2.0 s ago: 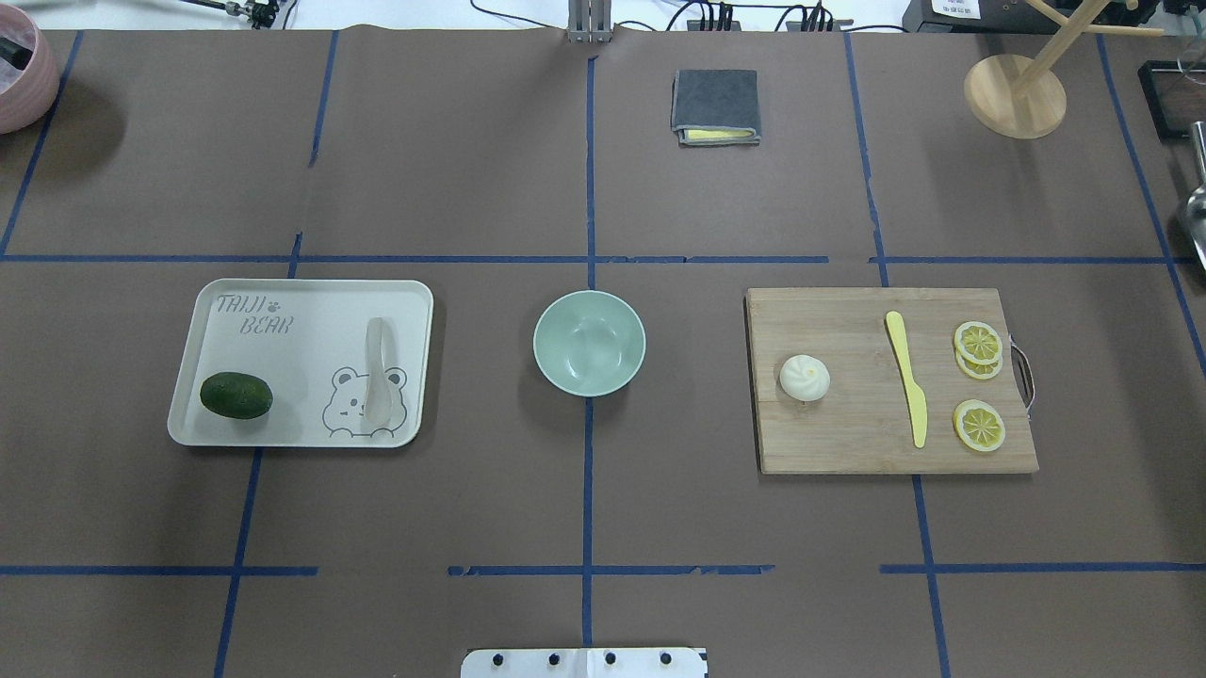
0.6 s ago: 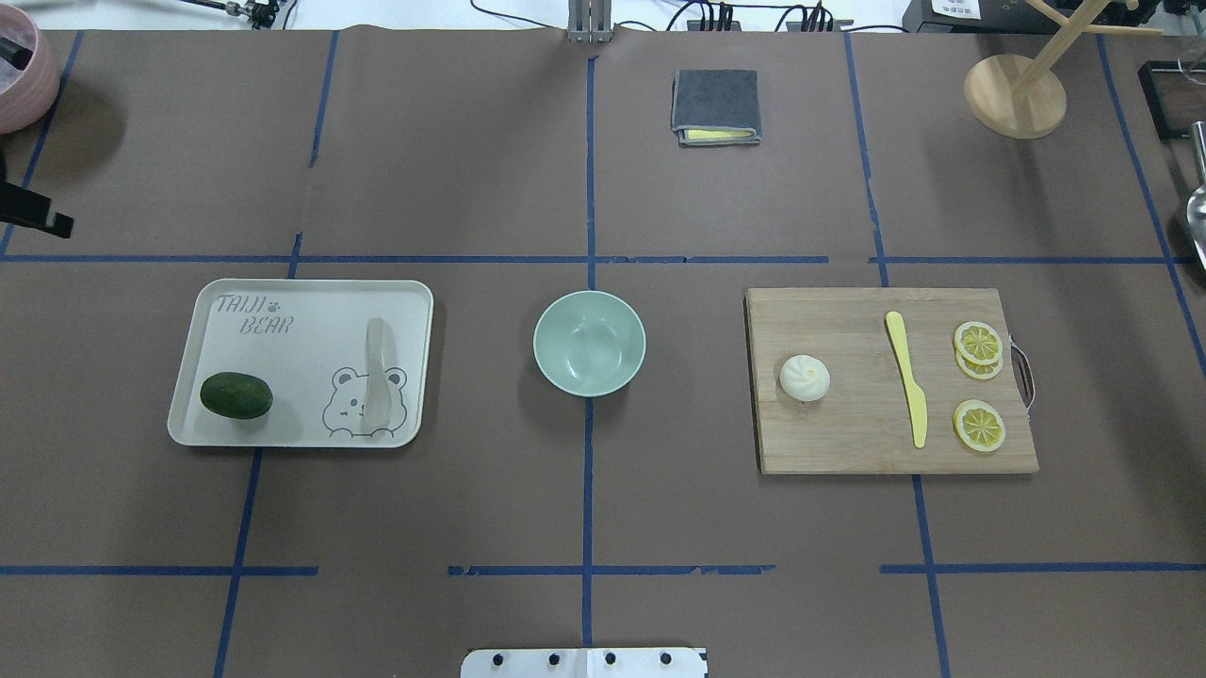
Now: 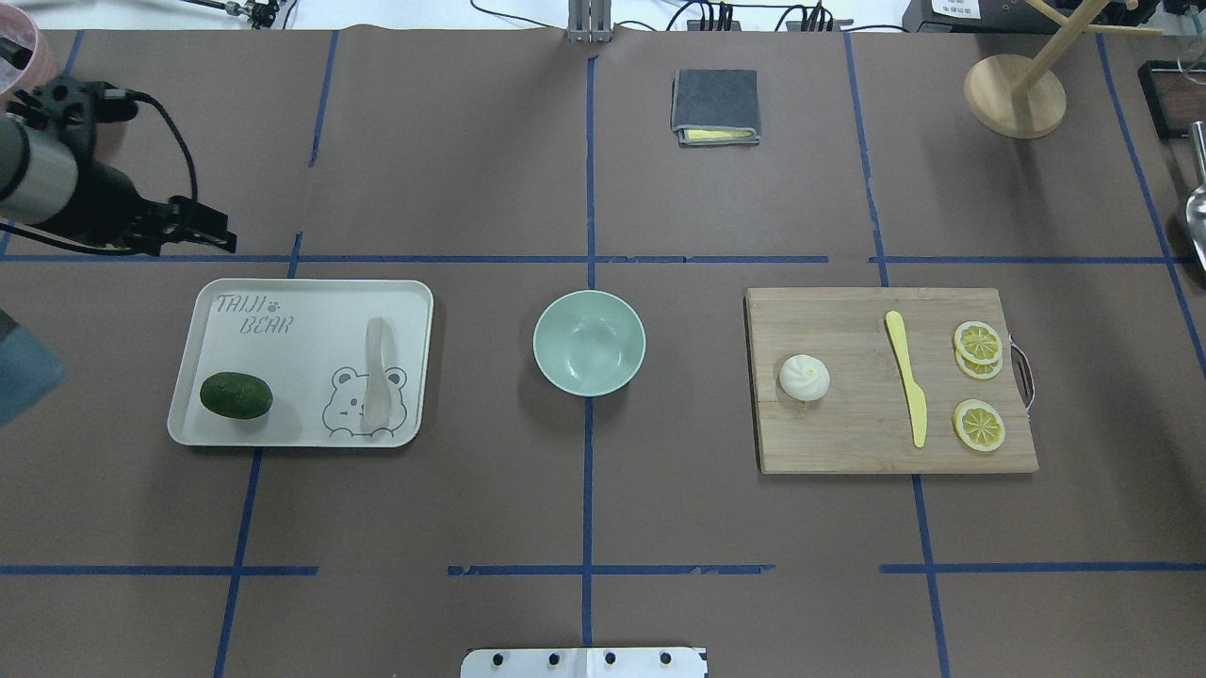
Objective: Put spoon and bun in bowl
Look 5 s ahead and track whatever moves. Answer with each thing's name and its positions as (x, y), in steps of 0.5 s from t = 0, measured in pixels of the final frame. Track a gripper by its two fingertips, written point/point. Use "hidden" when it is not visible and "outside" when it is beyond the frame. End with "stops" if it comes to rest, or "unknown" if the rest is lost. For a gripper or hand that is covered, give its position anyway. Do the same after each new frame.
white soup spoon: (377, 375) (377, 375) (377, 375) (377, 375) (377, 375) (390, 364) (415, 342) (440, 321) (532, 298) (565, 305) (579, 321)
robot's left gripper: (171, 252)/(241, 249) (295, 303)/(363, 297) (343, 349)/(407, 342) (359, 354)/(400, 350) (362, 356)/(391, 353) (370, 352)/(382, 351) (357, 331)/(370, 330) (428, 289)/(440, 286) (517, 268)/(529, 263) (554, 287)/(566, 281) (560, 296)/(582, 285)
robot's right gripper: outside (1146, 170)/outside (1073, 189)/(1144, 199) (1045, 201)/(1116, 212) (1024, 212)/(1096, 221) (983, 223)/(1055, 232) (874, 252)/(948, 260) (784, 307)/(856, 312) (779, 330)/(850, 332) (779, 339)/(850, 341) (779, 348)/(850, 349)

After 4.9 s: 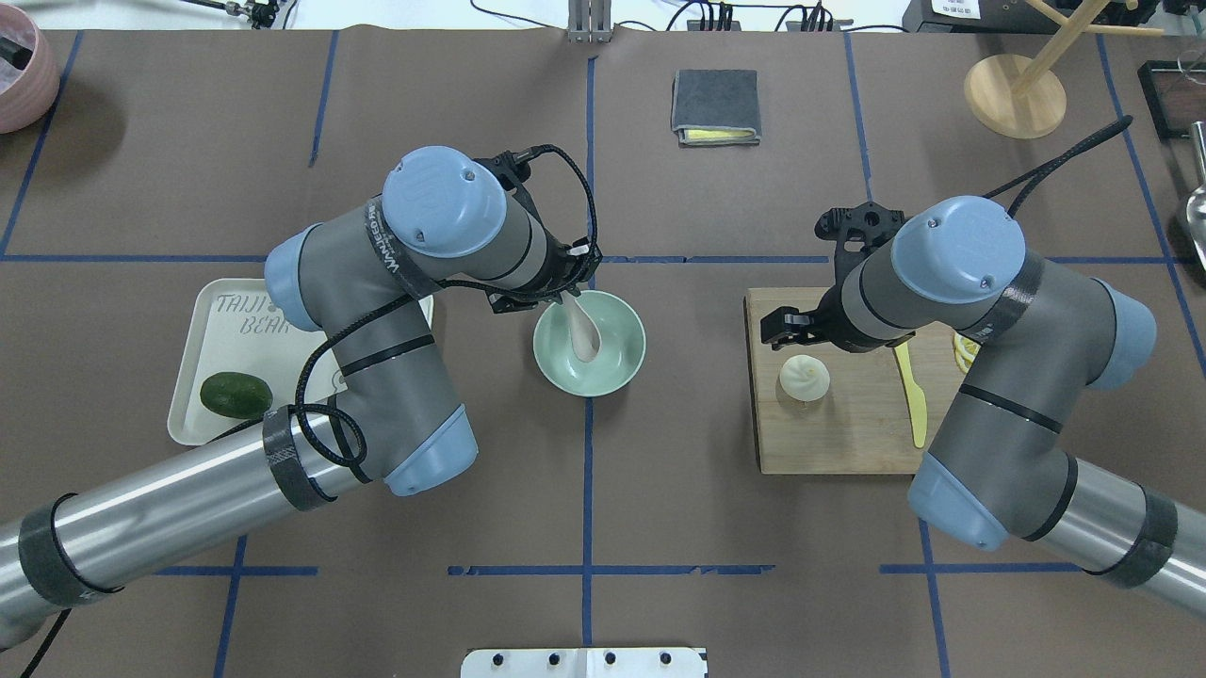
white steamed bun: (805, 377) (805, 377) (804, 377) (800, 378) (783, 362) (724, 336) (651, 320) (612, 325) (574, 329) (564, 337) (565, 341)
robot's left gripper: (562, 295)/(579, 287) (536, 300)/(599, 269) (533, 293)/(597, 260) (526, 280)/(590, 247) (448, 239)/(518, 208) (331, 203)/(409, 189) (188, 154)/(272, 163) (28, 103)/(119, 129) outside/(31, 110) outside outside
robot's right gripper: (779, 346)/(850, 347) (776, 360)/(846, 360) (775, 369)/(839, 369) (795, 371)/(808, 371) (788, 358)/(799, 358) (733, 324)/(741, 325) (632, 305)/(639, 306) (590, 318)/(597, 318) (568, 316)/(610, 320) (553, 313)/(626, 319) (557, 304)/(631, 311)

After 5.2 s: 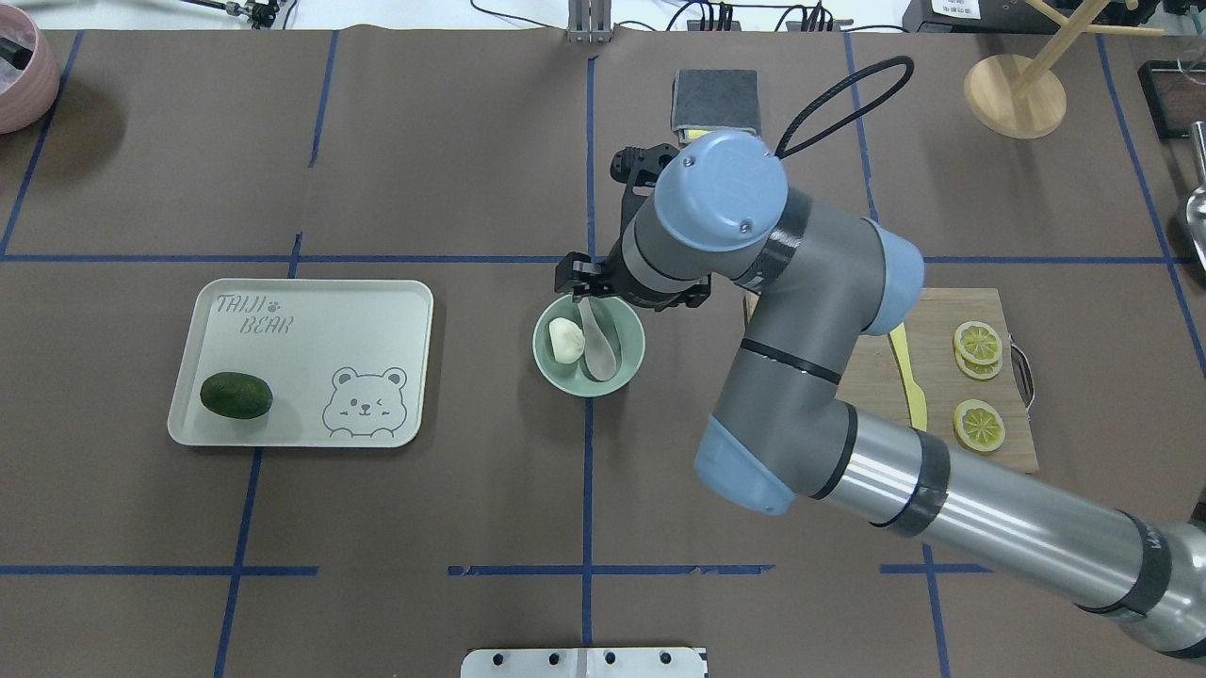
robot's right gripper: (581, 294)/(655, 302) (695, 256)/(772, 260) (834, 216)/(910, 216) (1083, 214)/(1153, 204) outside outside outside stops

